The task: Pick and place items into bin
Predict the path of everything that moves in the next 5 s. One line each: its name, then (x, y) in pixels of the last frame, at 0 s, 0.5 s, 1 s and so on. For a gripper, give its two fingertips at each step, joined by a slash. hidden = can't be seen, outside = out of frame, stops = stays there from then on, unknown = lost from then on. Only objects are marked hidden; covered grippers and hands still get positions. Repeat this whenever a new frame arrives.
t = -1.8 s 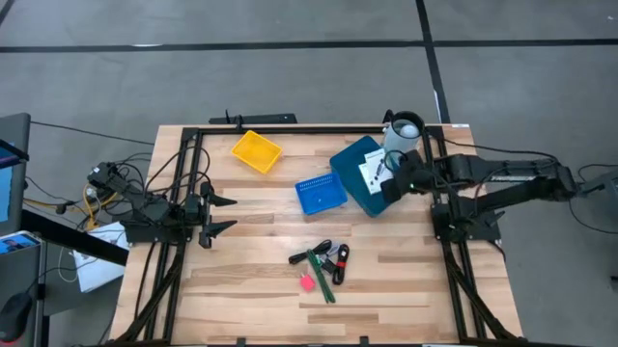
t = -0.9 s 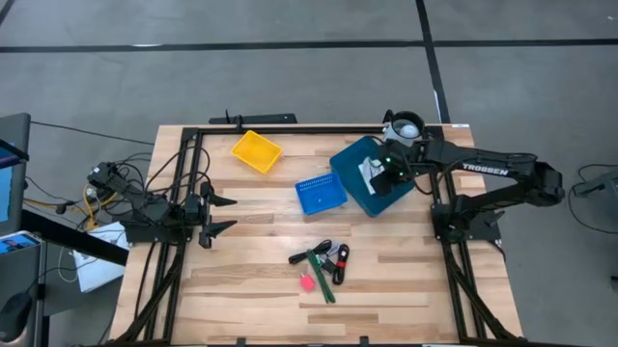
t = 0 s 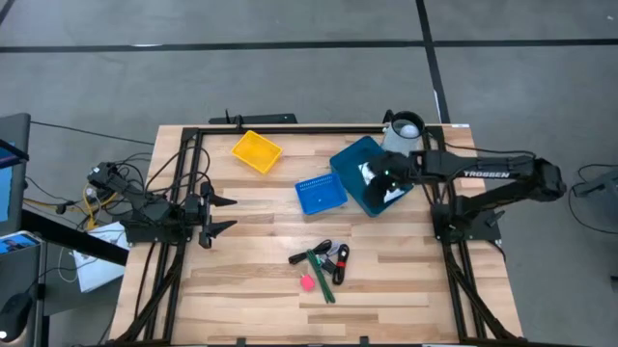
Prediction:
robot's left gripper: (238, 203)/(238, 221) (238, 203)/(238, 221) (238, 203)/(238, 221) (238, 202)/(237, 218) (233, 192)/(232, 206) (221, 172)/(228, 182) (232, 190)/(232, 204) (252, 210)/(253, 229) (286, 237)/(281, 256) (302, 254)/(291, 270) (310, 260)/(298, 276)
robot's right gripper: (365, 189)/(370, 182) (350, 237)/(350, 227) (356, 237)/(358, 227) (362, 239)/(364, 231) (362, 246)/(365, 238) (361, 246)/(363, 238) (356, 237)/(359, 229) (357, 239)/(359, 231) (360, 238)/(362, 230) (374, 233)/(377, 226) (374, 228)/(378, 221)

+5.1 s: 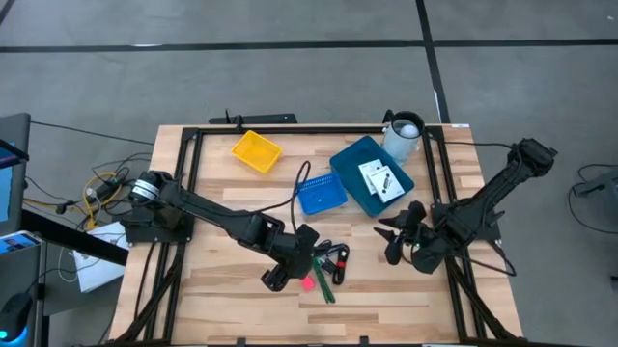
robot's left gripper: (311, 259)/(299, 276) (317, 264)/(305, 279) (318, 272)/(305, 286) (315, 277)/(302, 291) (314, 281)/(301, 294) (316, 280)/(302, 293) (316, 277)/(303, 290) (311, 279)/(298, 292) (311, 280)/(299, 291) (309, 284)/(302, 291) (304, 279)/(298, 287)

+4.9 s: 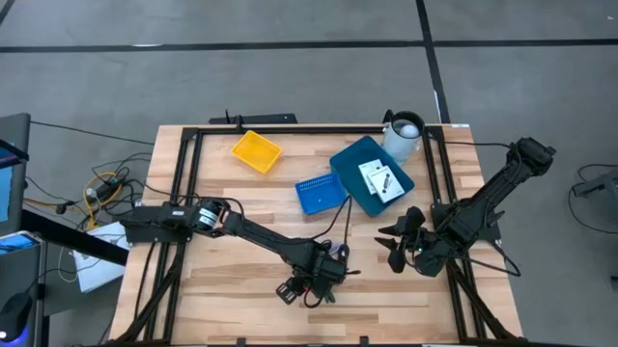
pink charger plug: (307, 282) hidden hidden hidden hidden (261, 123) (252, 147) (248, 158) (250, 158) stops
robot's left gripper: (307, 282)/(300, 289) (296, 268)/(290, 275) (303, 224)/(298, 234) (289, 154)/(289, 164) (266, 120)/(271, 128) (261, 120)/(267, 127) (251, 146)/(256, 153) (247, 155)/(251, 163) (248, 152)/(252, 161) (245, 146)/(250, 159) (228, 103)/(240, 114)

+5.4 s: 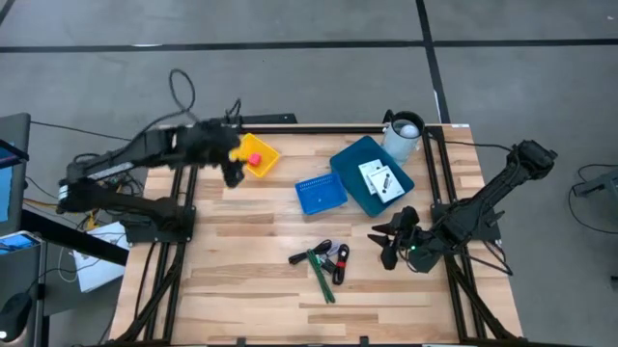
robot's left gripper: (240, 148)/(248, 162) (256, 197)/(257, 213) (254, 209)/(252, 227) (252, 214)/(250, 231) stops
robot's right gripper: (368, 234)/(371, 228) (351, 246)/(354, 240) (334, 269)/(337, 260) (335, 266)/(341, 255) (330, 276)/(336, 265) (332, 273)/(338, 261) (330, 272)/(337, 258) (329, 275)/(335, 261) stops

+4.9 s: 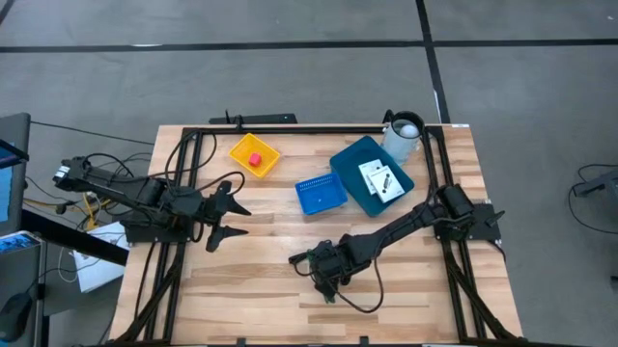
robot's left gripper: (252, 214)/(249, 231) (252, 214)/(249, 231) (252, 214)/(249, 231) (254, 211)/(252, 228) (272, 224)/(269, 241) (289, 241)/(284, 259) (295, 242)/(290, 259) (298, 233)/(293, 250) (305, 243)/(300, 259) (309, 247)/(304, 263) (310, 247)/(304, 263)
robot's right gripper: (327, 276)/(334, 264) (329, 274)/(334, 266) (329, 273)/(334, 265) (330, 268)/(334, 261) (321, 265)/(325, 256) (312, 265)/(315, 255) stops

